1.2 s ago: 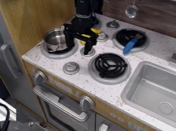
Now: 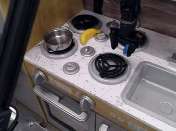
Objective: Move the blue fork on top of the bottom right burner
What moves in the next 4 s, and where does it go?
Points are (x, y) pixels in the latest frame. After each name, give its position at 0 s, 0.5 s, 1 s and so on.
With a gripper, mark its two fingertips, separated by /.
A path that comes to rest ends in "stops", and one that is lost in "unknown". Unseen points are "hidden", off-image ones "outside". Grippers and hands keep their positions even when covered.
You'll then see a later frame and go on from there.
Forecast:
blue-handled fork: (133, 43) (133, 43) (134, 43) (132, 44) (123, 47) (115, 50) (110, 58) (112, 61) (112, 60)
black robot gripper: (114, 49)/(128, 56) (118, 53)/(132, 59) (121, 54)/(133, 59) (121, 56)/(128, 60) (113, 60)/(120, 64) (105, 63)/(111, 67) (101, 70)/(109, 73) (98, 69)/(112, 73) (95, 63)/(113, 69)

